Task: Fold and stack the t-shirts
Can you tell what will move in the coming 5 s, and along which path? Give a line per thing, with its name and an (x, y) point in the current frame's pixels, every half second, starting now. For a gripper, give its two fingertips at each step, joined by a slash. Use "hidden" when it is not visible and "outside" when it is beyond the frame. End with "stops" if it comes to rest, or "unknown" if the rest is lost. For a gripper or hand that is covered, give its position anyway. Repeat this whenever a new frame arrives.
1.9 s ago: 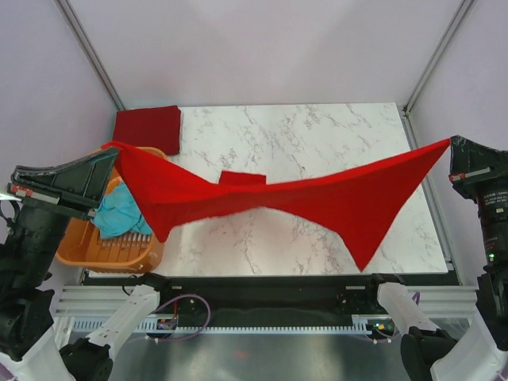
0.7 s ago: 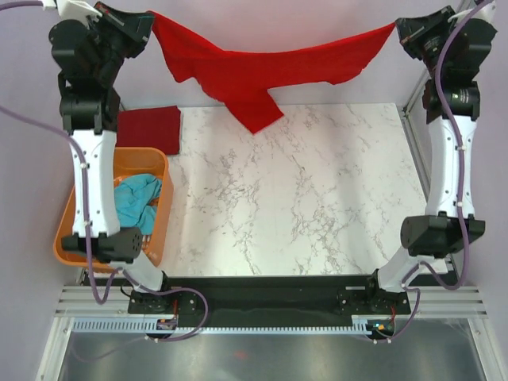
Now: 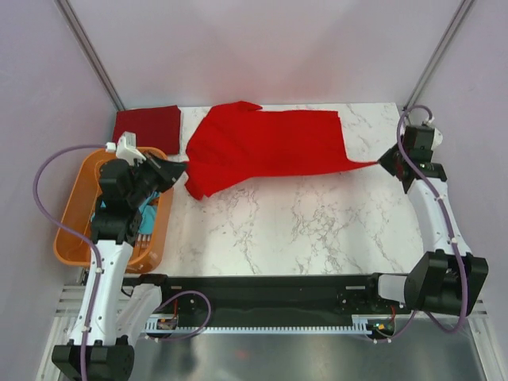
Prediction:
bright red t-shirt: (264, 148) (278, 179) (277, 179) (276, 176) (276, 174) (276, 173) (276, 173) (276, 173) (276, 173) (276, 173) (281, 174)
robot's left gripper: (185, 163)/(185, 163) (194, 197)/(194, 197) (194, 204)/(194, 204) (189, 194)/(189, 194) (189, 187)/(189, 187) (190, 181)/(190, 181) (192, 177)/(192, 177) (191, 176)/(191, 176) (190, 177)/(191, 177) (194, 168)/(195, 167) (214, 186)/(217, 186)
robot's right gripper: (383, 161)/(383, 161) (387, 208)/(387, 208) (381, 202)/(381, 202) (375, 190)/(375, 190) (374, 182)/(374, 182) (371, 182)/(371, 182) (371, 181)/(371, 181) (370, 178)/(370, 178) (366, 174)/(371, 178) (366, 190)/(370, 193) (376, 208)/(380, 213)

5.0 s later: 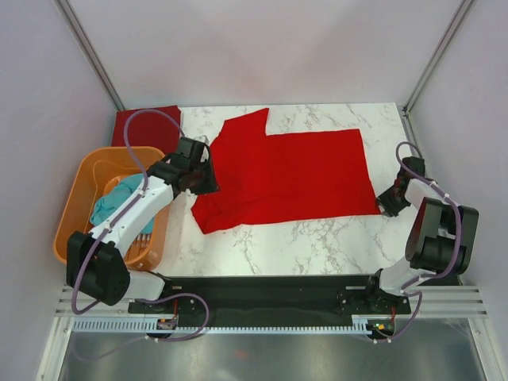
robot's left gripper: (215, 189)/(218, 188) (209, 195)/(215, 194) (163, 145)/(169, 141) (159, 154)/(164, 149) (160, 156)/(165, 151) (166, 159)/(172, 154) (186, 161)/(193, 157) (193, 185)/(200, 182) (204, 211)/(210, 208) (209, 217)/(214, 216) (210, 207)/(210, 207)
robot's right gripper: (378, 208)/(382, 213) (396, 214)/(401, 221) (271, 171)/(280, 168) (218, 207)/(226, 196) (225, 204)/(227, 201) (227, 195)/(227, 195) (249, 166)/(249, 166) (263, 169)/(263, 169) (264, 169)/(264, 169) (265, 173)/(265, 173) (267, 172)/(267, 172)

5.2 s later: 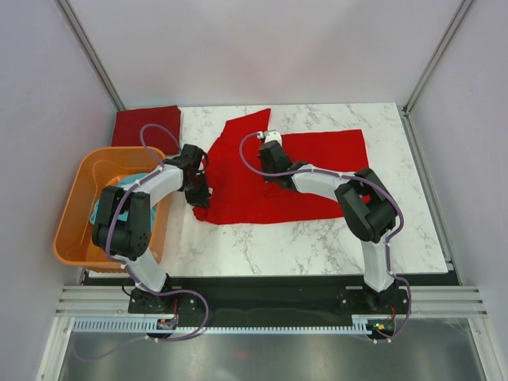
robot's left gripper: (207, 206)/(208, 206) (200, 209)/(205, 209) (196, 224)/(201, 223) (197, 211)/(203, 210) (227, 172)/(233, 171) (239, 160)/(244, 160) (241, 160)/(241, 160) (240, 160)/(240, 160) (234, 152)/(234, 152) (229, 151)/(229, 151) (217, 151)/(224, 151)
robot's right gripper: (269, 171)/(269, 171) (271, 172)/(271, 172) (268, 166)/(269, 166) (269, 169)/(276, 168) (274, 168)/(280, 167) (275, 170)/(281, 170) (275, 173)/(280, 172) (277, 174)/(277, 174) (274, 166)/(274, 166) (271, 158)/(271, 158) (282, 155)/(287, 155)

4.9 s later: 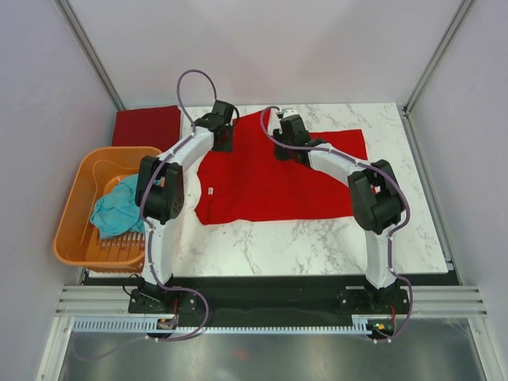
bright red t-shirt: (283, 172) (283, 172) (289, 175) (296, 178) stops
robot's left gripper: (220, 150)/(227, 150) (228, 188)/(235, 189) (212, 214)/(220, 214) (211, 214)/(219, 214) (219, 213)/(227, 213) (209, 229)/(217, 229) (204, 227)/(211, 227) (212, 180)/(223, 179) (223, 136)/(234, 134) (227, 142)/(239, 140) (237, 138)/(245, 137)
robot's right gripper: (276, 153)/(280, 153) (334, 178)/(335, 178) (365, 201)/(366, 201) (377, 209)/(378, 210) (381, 207)/(384, 210) (373, 184)/(377, 187) (371, 187)/(374, 189) (353, 148)/(366, 154) (351, 132)/(364, 136) (368, 133)/(380, 137) (369, 136)/(380, 139)

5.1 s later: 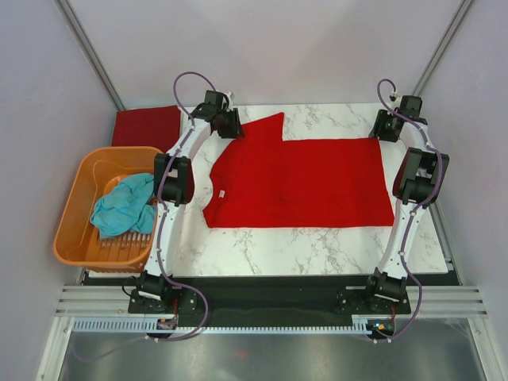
bright red t-shirt: (298, 179) (298, 179) (298, 179) (299, 179) (300, 181) (300, 188) (299, 193) stops
robot's left gripper: (239, 137)/(245, 136) (246, 134)/(246, 134) (244, 124)/(244, 124) (239, 128)/(239, 128) (232, 136)/(232, 136) (230, 160)/(230, 160) (228, 177)/(228, 177) (228, 186)/(228, 186) (226, 179)/(231, 179) (231, 185)/(236, 184) (225, 186)/(231, 185)
robot's right gripper: (370, 136)/(380, 138) (377, 136)/(377, 136) (378, 135)/(378, 135) (381, 135)/(381, 135) (386, 135)/(386, 135) (389, 151)/(389, 151) (390, 171)/(390, 171) (389, 179)/(389, 179) (389, 171)/(397, 176) (379, 177)/(382, 179) (380, 169)/(384, 171)

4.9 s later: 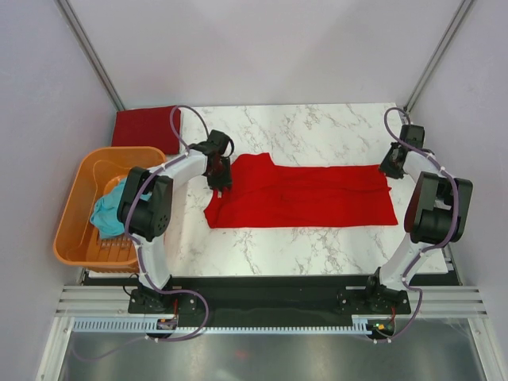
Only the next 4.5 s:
robot's left gripper: (224, 190)/(230, 189) (234, 172)/(240, 171) (230, 176)/(236, 175) (231, 156)/(239, 153) (221, 178)/(228, 176) (214, 183)/(221, 180) (210, 179)/(217, 177) (208, 176)/(215, 174) (207, 176)/(214, 173) (207, 191)/(214, 187)
robot's right gripper: (381, 171)/(385, 174) (372, 169)/(375, 170) (383, 169)/(385, 170) (363, 153)/(369, 155) (281, 151)/(290, 151) (265, 152)/(273, 150) (266, 152)/(270, 151) (266, 156)/(266, 156) (264, 158)/(264, 158) (263, 195)/(263, 195)

